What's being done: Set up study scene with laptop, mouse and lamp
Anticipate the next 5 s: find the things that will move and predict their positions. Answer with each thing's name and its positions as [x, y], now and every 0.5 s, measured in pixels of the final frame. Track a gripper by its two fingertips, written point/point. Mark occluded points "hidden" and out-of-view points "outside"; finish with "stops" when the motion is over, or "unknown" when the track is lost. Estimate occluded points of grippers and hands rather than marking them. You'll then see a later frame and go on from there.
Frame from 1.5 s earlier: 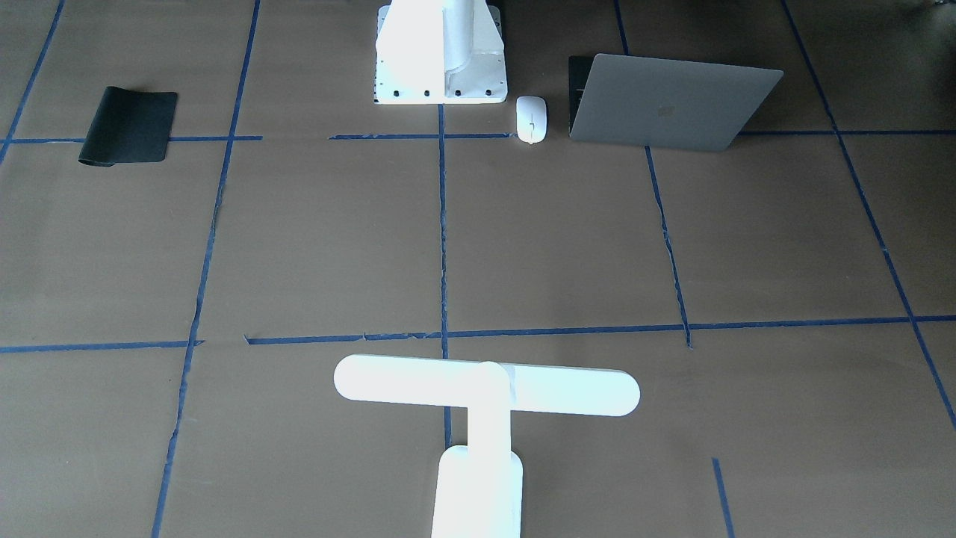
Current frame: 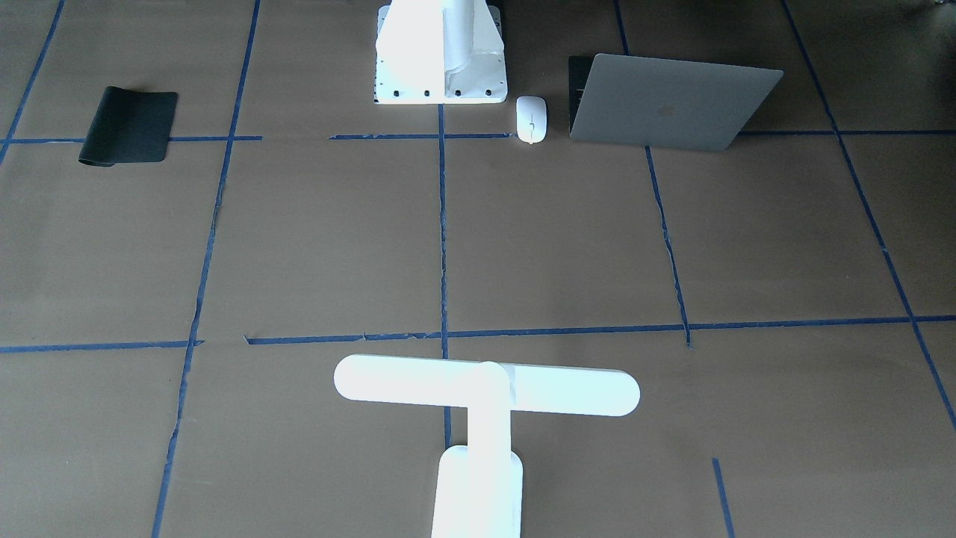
robot's left gripper: outside outside outside outside/[940, 77] [896, 22]/[859, 49] [786, 29]/[763, 66] [709, 40]/[693, 80] [691, 41]/[679, 81] [681, 42]/[672, 83] [675, 47]/[669, 85] [673, 62]/[672, 80]

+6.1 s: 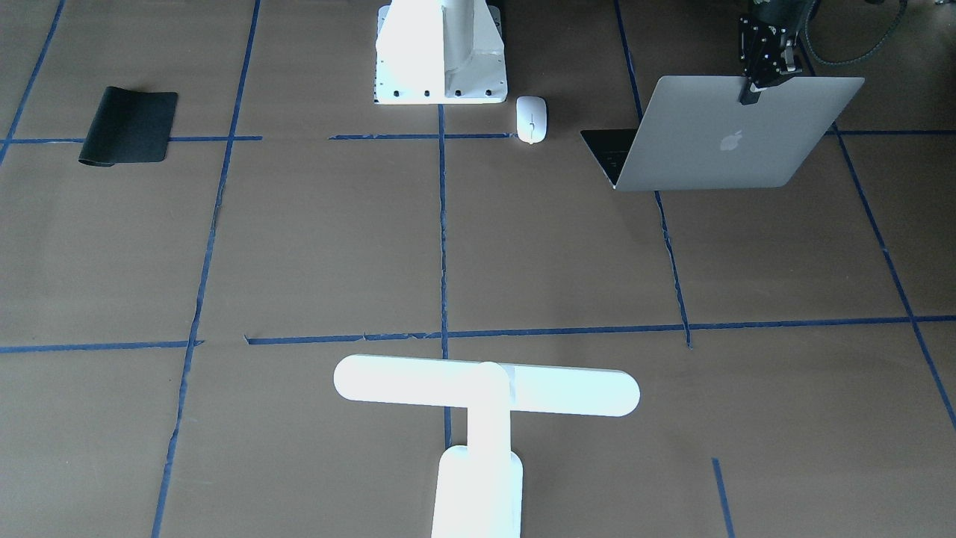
silver laptop: [723, 134] [690, 194] [658, 254] [583, 272] [507, 288] [473, 294] [466, 293] [459, 293] stops
robot's left gripper: [746, 102]/[747, 104] [725, 182]/[727, 184] [677, 226]/[678, 229] [588, 254]/[589, 257] [497, 278]/[497, 281] [466, 287]/[467, 290] [455, 284]/[456, 289] [454, 270]/[457, 298] [515, 215]/[503, 260] [602, 147]/[568, 177] [605, 125]/[566, 149]
robot's right gripper: outside outside outside outside outside outside outside outside outside outside [5, 169]/outside

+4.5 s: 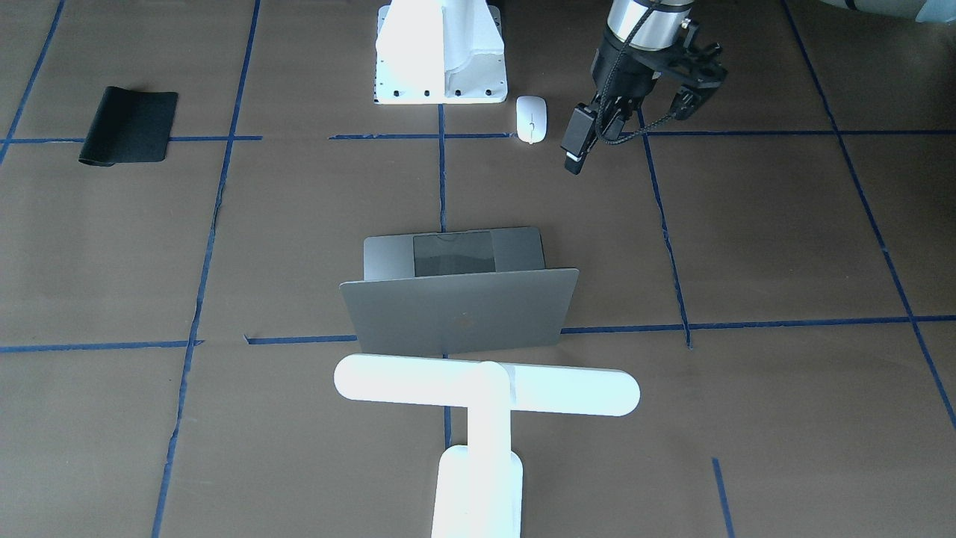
robot's left gripper: [605, 144]/[570, 172] [604, 124]/[565, 147] [593, 116]/[552, 137] [588, 107]/[547, 127] stops
robot's right gripper: outside [15, 166]/outside [80, 140]/[33, 140] [152, 140]/[106, 136] [113, 127]/[71, 126] [96, 119]/[55, 119] [102, 120]/[62, 121] [111, 118]/[70, 120] [118, 117]/[77, 120] [111, 122]/[93, 124] [106, 123]/[105, 123]

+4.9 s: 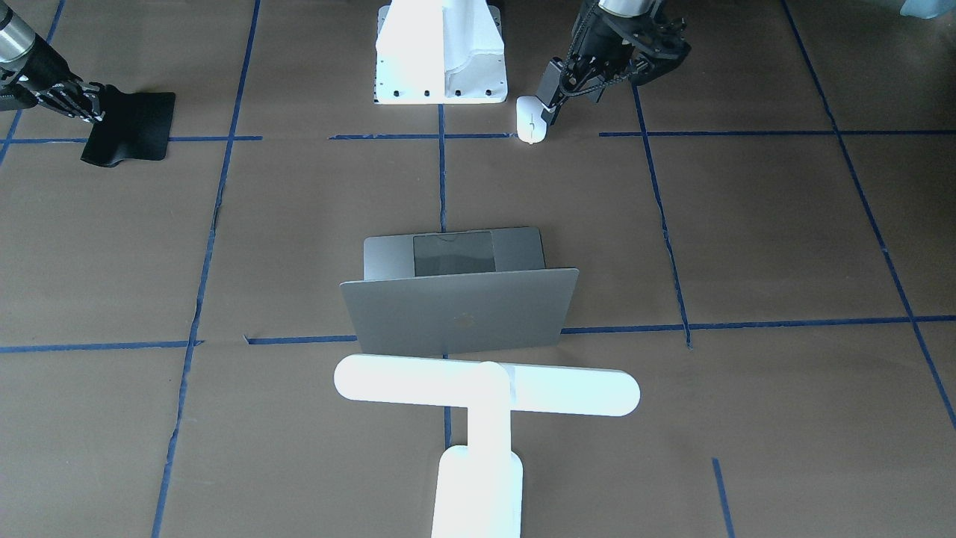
black mouse pad: [130, 127] [153, 133] [197, 159] [252, 197] [290, 231] [318, 263] [326, 275] [322, 276] stops
robot's right gripper: [104, 124]/[104, 124] [120, 121]/[120, 121] [163, 147]/[162, 147] [225, 182]/[224, 183] [278, 225]/[278, 225] [304, 257]/[304, 257] [304, 263]/[303, 263] [298, 262]/[298, 263] [300, 261]/[279, 266] [264, 267]/[215, 276] [204, 280]/[146, 288]

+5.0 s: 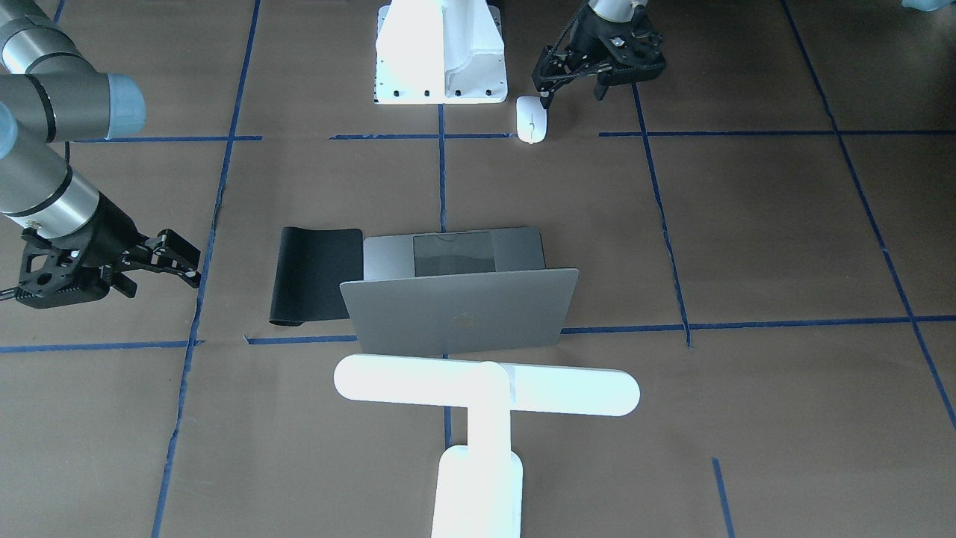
white computer mouse: [532, 120] [532, 120] [532, 120] [532, 120] [532, 120] [532, 120] [532, 120] [532, 120] [533, 123] [536, 129] [479, 152]
robot's left gripper: [594, 98]/[545, 106] [569, 76]/[521, 78] [561, 91]/[516, 92] [555, 101]/[512, 102] [556, 105]/[513, 106] [557, 109]/[514, 111] [557, 112]/[515, 114] [556, 115]/[513, 117] [546, 118]/[518, 119] [547, 127]/[518, 128] [506, 154]/[475, 154]
robot's right gripper: [196, 280]/[138, 289] [107, 278]/[36, 291] [62, 273]/outside [60, 272]/outside [60, 270]/outside [59, 266]/outside [58, 262]/outside [56, 259]/outside [51, 259]/outside [51, 258]/outside [11, 242]/outside

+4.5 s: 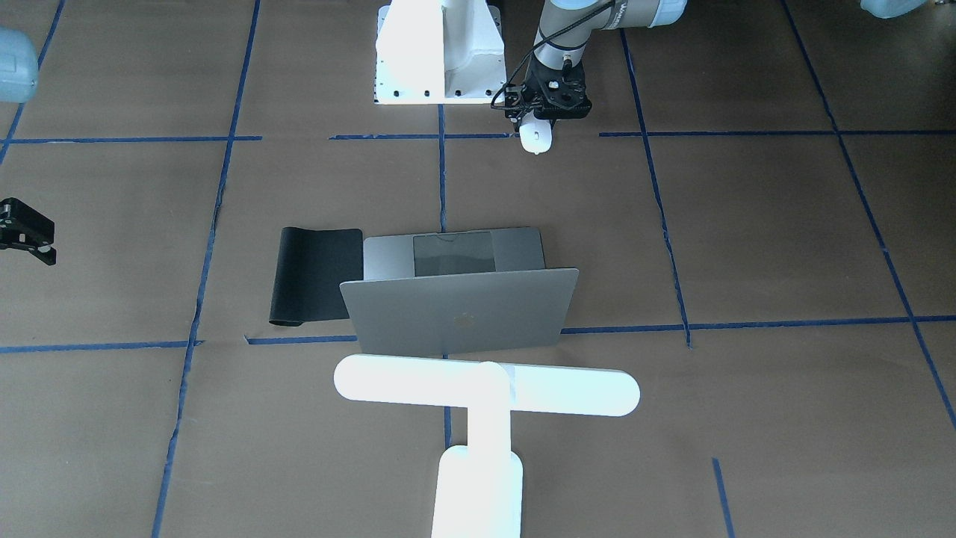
white computer mouse: [536, 130] [473, 154] [410, 177] [375, 210] [340, 242] [324, 260] [320, 268] stops
robot's left gripper: [546, 128]/[517, 129] [500, 156]/[468, 156] [427, 175]/[393, 175] [363, 212]/[327, 213] [344, 242]/[307, 244] [343, 257]/[307, 258] [338, 261]/[300, 261] [350, 271]/[294, 272] [426, 257]/[372, 260] [561, 193]/[508, 193] [701, 167]/[646, 162]
robot's right gripper: [51, 258]/outside [2, 240]/outside outside outside stops

